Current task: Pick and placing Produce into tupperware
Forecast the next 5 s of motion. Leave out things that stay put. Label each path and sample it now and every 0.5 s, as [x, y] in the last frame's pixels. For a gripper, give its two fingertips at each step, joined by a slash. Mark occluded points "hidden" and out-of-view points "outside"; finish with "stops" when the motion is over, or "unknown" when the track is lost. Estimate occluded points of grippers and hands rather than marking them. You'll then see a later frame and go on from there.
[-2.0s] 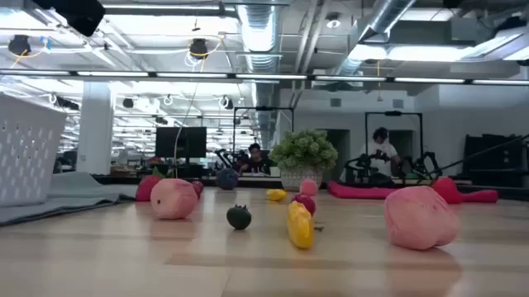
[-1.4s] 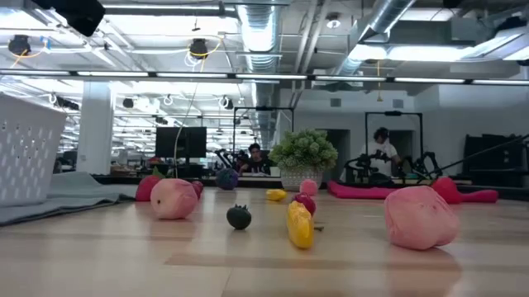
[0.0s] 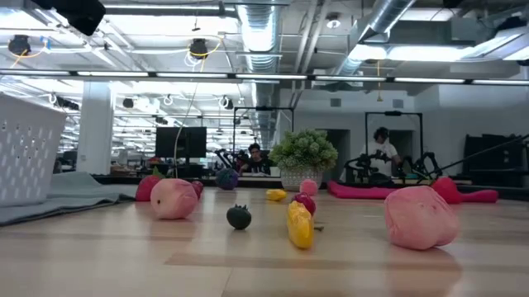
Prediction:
red plush strawberry: [446, 191] [446, 191] [446, 191] [446, 191] [446, 191] [446, 191] [446, 191] [446, 191] [446, 191] [449, 190] [434, 183]
robot's left gripper: [106, 15]/[106, 14] outside outside outside [161, 16]/[161, 16] [184, 36]/[184, 36] [197, 46]/[197, 46] [196, 48]/[196, 48] stops
robot's right gripper: outside outside outside outside outside [397, 57]/[394, 68] [429, 120]/[425, 127] [420, 160]/[416, 160] [415, 179]/[412, 177] [417, 181]/[415, 180] [412, 181]/[412, 181]

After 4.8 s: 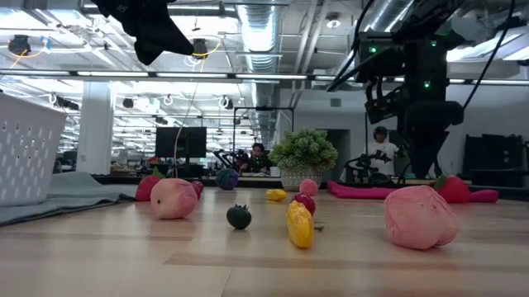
red plush strawberry: [451, 190] [408, 174] [319, 91] hidden hidden [262, 1] [263, 10] [255, 14] [244, 5] [238, 1] [219, 2]
robot's left gripper: [194, 51]/[194, 51] [195, 40]/[195, 40] outside outside [152, 12]/[152, 12] [187, 39]/[187, 39] [216, 55]/[213, 29] [222, 20]/outside [223, 19]/outside [252, 4]/outside [252, 7]/outside
robot's right gripper: [417, 182]/[417, 182] [382, 156]/[382, 156] [304, 65]/[304, 65] [280, 2]/[280, 2] outside outside outside outside outside outside outside

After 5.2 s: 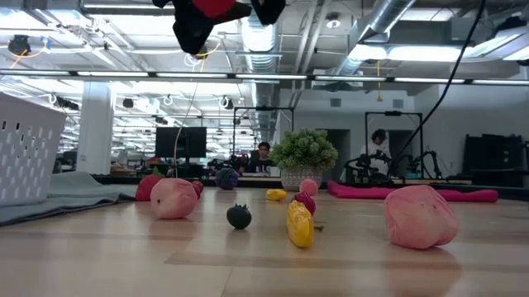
red plush strawberry: [213, 2] [222, 4] [221, 2] [210, 5] [164, 1] [46, 10] hidden hidden hidden hidden hidden
robot's left gripper: [251, 7]/outside outside outside outside outside [92, 12]/[92, 12] outside outside outside outside outside
robot's right gripper: outside outside outside outside outside outside outside outside outside outside [469, 80]/[453, 90]

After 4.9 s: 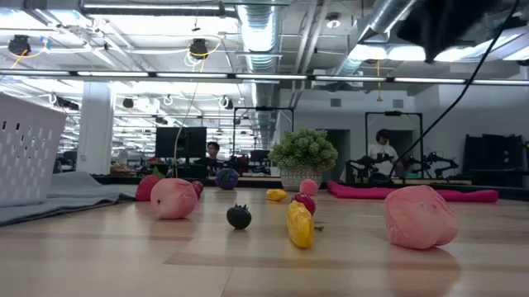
pink plush peach: hidden hidden hidden [527, 214] [506, 213] [500, 212] [499, 211] [500, 211] [503, 212] [510, 202] [463, 135]
robot's right gripper: [443, 61]/[429, 72] outside outside outside outside/[505, 210] outside/[481, 189] [508, 195]/[464, 191] [514, 219]/[470, 211] [524, 221]/[478, 216] outside/[499, 250] [464, 142]/[438, 151]

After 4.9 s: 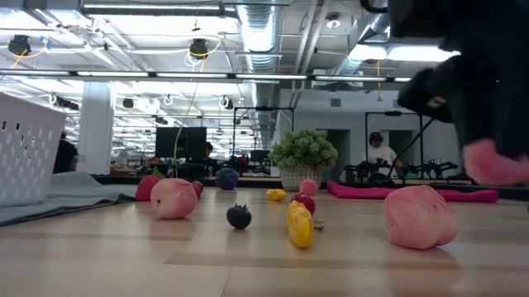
pink plush peach: [497, 162] [329, 29] hidden hidden hidden [2, 32] hidden hidden hidden hidden hidden
robot's right gripper: [495, 169]/[464, 175] [328, 24]/[314, 46] outside outside outside outside outside [34, 4]/[54, 41] outside outside outside

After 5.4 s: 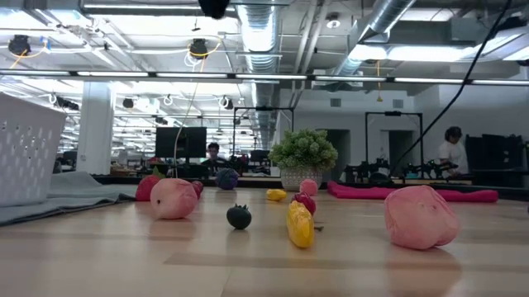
pink plush peach: [174, 199] [174, 199] [174, 199] [174, 199] [174, 199] [174, 199] [157, 197] [151, 192] [135, 147] [118, 59] hidden
robot's left gripper: outside [289, 52]/[295, 24] [229, 135]/[233, 118] [189, 160]/[196, 143] [181, 167]/[192, 146] [173, 190]/[184, 177] [171, 211]/[182, 202] [162, 214]/[166, 210] [181, 160]/[180, 153] [106, 71]/[99, 69] outside
robot's right gripper: outside outside outside/[517, 26] [524, 11]/[496, 41] [526, 13]/[497, 43] [523, 16]/[496, 45] [519, 20]/[494, 47] [519, 20]/[494, 47] [519, 21]/[494, 48] [521, 25]/[495, 52] [521, 25]/[496, 52]

